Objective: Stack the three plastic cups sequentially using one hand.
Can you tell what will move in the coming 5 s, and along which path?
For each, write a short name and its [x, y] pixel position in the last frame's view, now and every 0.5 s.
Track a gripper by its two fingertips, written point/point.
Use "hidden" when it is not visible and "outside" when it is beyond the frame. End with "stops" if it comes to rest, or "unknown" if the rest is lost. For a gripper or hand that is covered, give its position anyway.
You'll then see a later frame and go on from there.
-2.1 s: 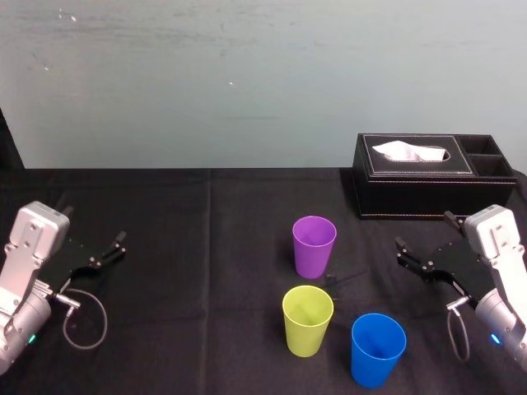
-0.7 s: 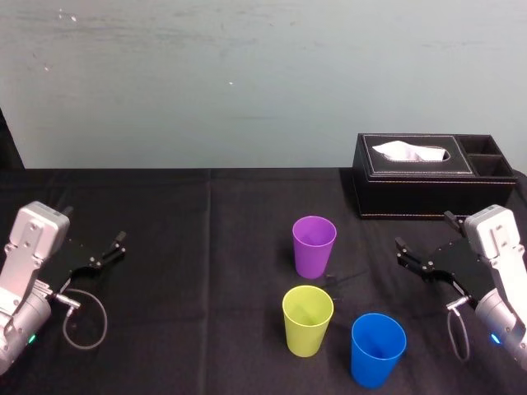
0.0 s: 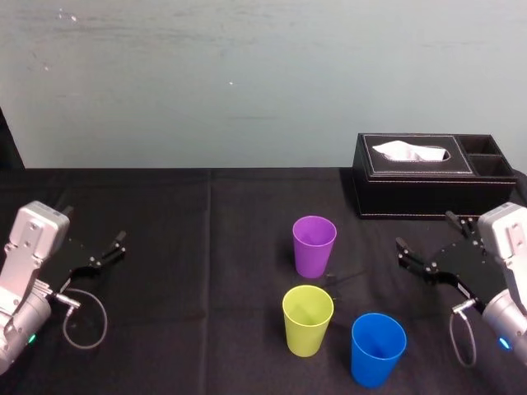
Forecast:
blue plastic cup: [377, 350] [377, 350] [377, 350] [377, 350] [377, 350] [377, 350] [377, 350] [377, 350] [378, 349] [375, 316] [372, 284]
robot's right gripper: [400, 239]/[446, 216] [422, 293]/[467, 266] [411, 364]/[453, 331] [387, 381]/[426, 345] [370, 372]/[411, 339] [359, 370]/[399, 338] [352, 365]/[392, 334] [348, 361]/[388, 331] [351, 359]/[385, 333] [353, 355]/[382, 333] [349, 293]/[378, 271]

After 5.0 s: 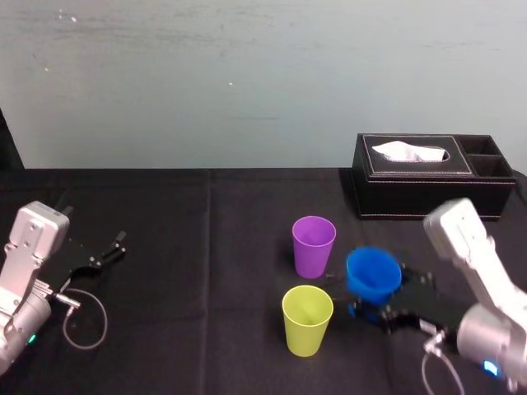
blue plastic cup: [372, 284] [353, 225] [324, 202] [319, 205] [315, 208] [314, 213] [314, 222] [314, 242] stops
robot's right gripper: [349, 293]/[378, 271] [329, 226]/[357, 206] [303, 210]/[330, 192] [299, 206]/[326, 189] [296, 213]/[322, 196] [295, 219]/[321, 203] [294, 219]/[322, 201] [290, 221]/[327, 199] [290, 214]/[327, 191] [306, 216]/[344, 190] [334, 295]/[367, 260]

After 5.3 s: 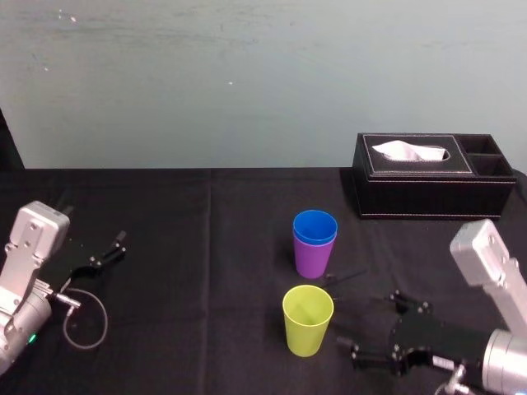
robot's right gripper: [338, 340]/[369, 301] [328, 366]/[360, 326] [307, 358]/[343, 323] [293, 346]/[330, 313] [286, 338]/[324, 306] [279, 331]/[317, 301] [278, 331]/[317, 301] [282, 327]/[321, 299] [283, 329]/[323, 301] [288, 324]/[317, 304] [288, 324]/[316, 303]

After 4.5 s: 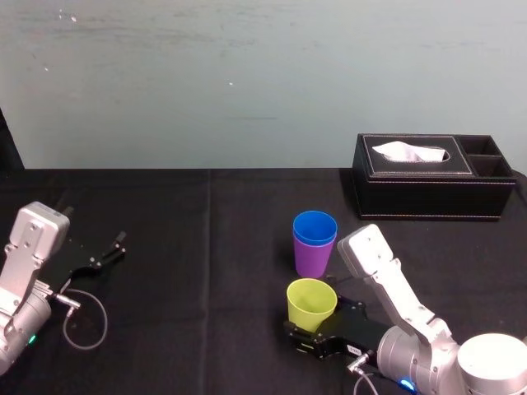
lime green plastic cup: [310, 314] [310, 314] [319, 273] [327, 223] [329, 196] [327, 194] [323, 198] [320, 202] [318, 207] [317, 212] [316, 215]
robot's right gripper: [288, 324]/[317, 304] [288, 324]/[316, 303] [297, 284]/[326, 261] [307, 231]/[337, 212] [307, 200]/[336, 184] [306, 201]/[335, 185] [302, 206]/[331, 190] [298, 209]/[327, 193] [298, 214]/[326, 198] [296, 220]/[324, 204] [296, 221]/[325, 204]

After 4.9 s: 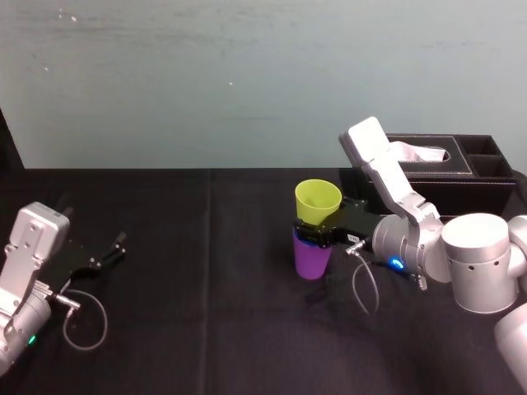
lime green plastic cup: [316, 212] [315, 226] [315, 237] stops
robot's right gripper: [296, 221]/[324, 204] [292, 224]/[330, 201] [292, 224]/[330, 201] [301, 197]/[343, 177] [365, 204]/[416, 195] [364, 234]/[414, 226] stops

